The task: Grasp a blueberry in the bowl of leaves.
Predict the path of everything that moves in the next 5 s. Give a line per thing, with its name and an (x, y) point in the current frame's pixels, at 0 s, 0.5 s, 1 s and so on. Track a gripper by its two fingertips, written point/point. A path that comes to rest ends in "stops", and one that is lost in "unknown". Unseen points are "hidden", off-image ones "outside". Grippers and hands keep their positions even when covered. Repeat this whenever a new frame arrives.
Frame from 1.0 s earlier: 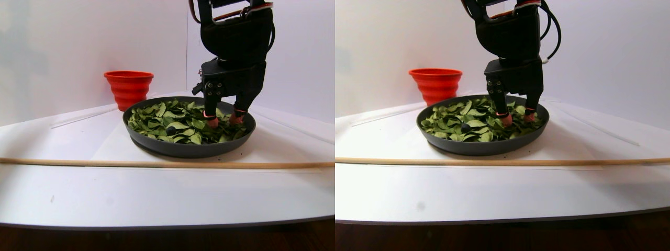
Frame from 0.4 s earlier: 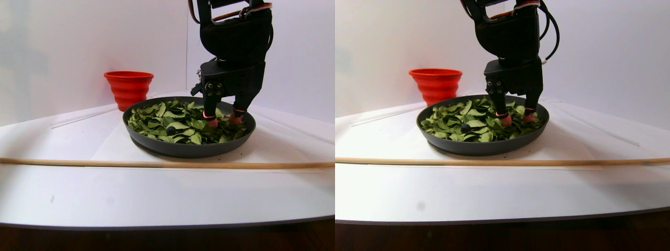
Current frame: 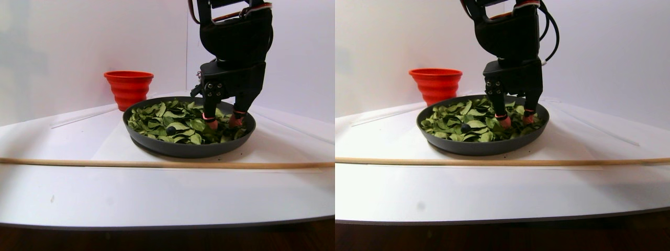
black gripper with red fingertips: (214, 128)/(237, 125) (211, 128)/(232, 127) (207, 123)/(230, 121) (201, 116)/(224, 114) (194, 112)/(216, 109) (185, 110)/(207, 107) (175, 113)/(197, 111) (167, 119)/(189, 116) (161, 126)/(185, 123) stops

